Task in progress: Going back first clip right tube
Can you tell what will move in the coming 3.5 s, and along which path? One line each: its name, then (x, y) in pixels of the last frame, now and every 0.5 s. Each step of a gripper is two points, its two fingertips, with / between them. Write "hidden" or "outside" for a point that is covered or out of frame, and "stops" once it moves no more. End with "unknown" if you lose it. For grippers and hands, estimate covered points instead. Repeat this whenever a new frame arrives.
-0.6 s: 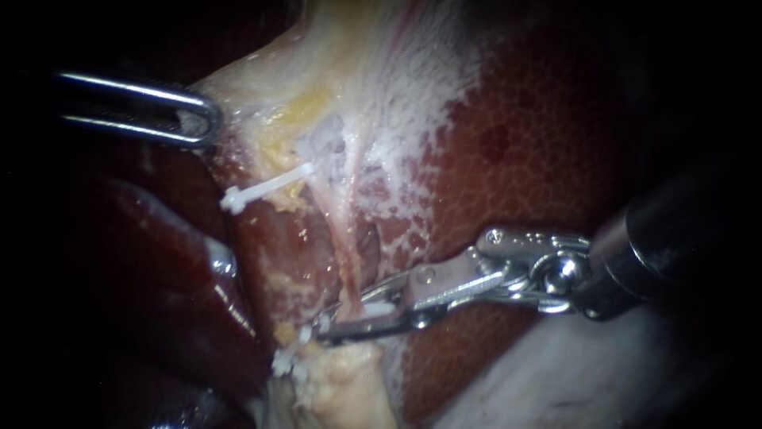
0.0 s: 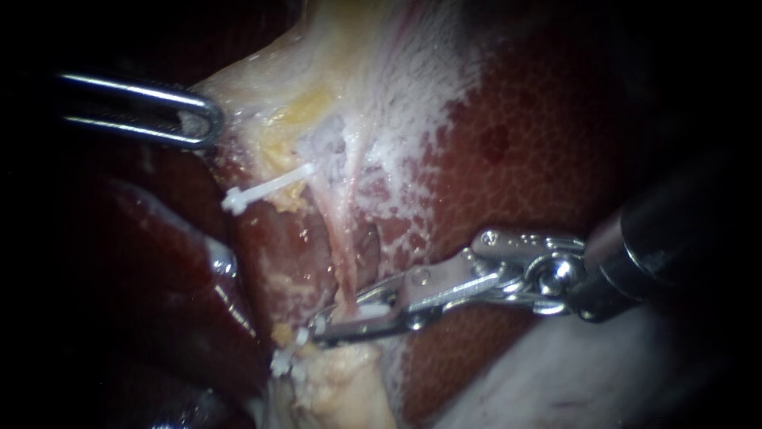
white surgical clip: (354, 316) (351, 314) (349, 312) (350, 313) (351, 314) (358, 315) (367, 315) (376, 315)
white surgical clip: (265, 188) (265, 189) (264, 189) (264, 191) (264, 193) (284, 201) (310, 211) (335, 220)
pale gallbladder: (324, 91) (323, 91) (323, 92) (323, 93) (323, 94) (332, 97) (344, 100) (356, 102)
left gripper: (221, 126)/(217, 120) (220, 127)/(215, 121) (219, 127)/(214, 122) (219, 130)/(214, 124) (218, 133)/(213, 127) (240, 146)/(235, 140) (267, 163)/(262, 157) (294, 179)/(289, 173)
right gripper: (317, 319)/(314, 341) (321, 293)/(320, 343) (325, 266)/(326, 346) (385, 242)/(390, 326) (444, 219)/(454, 306) (457, 216)/(468, 303) stops

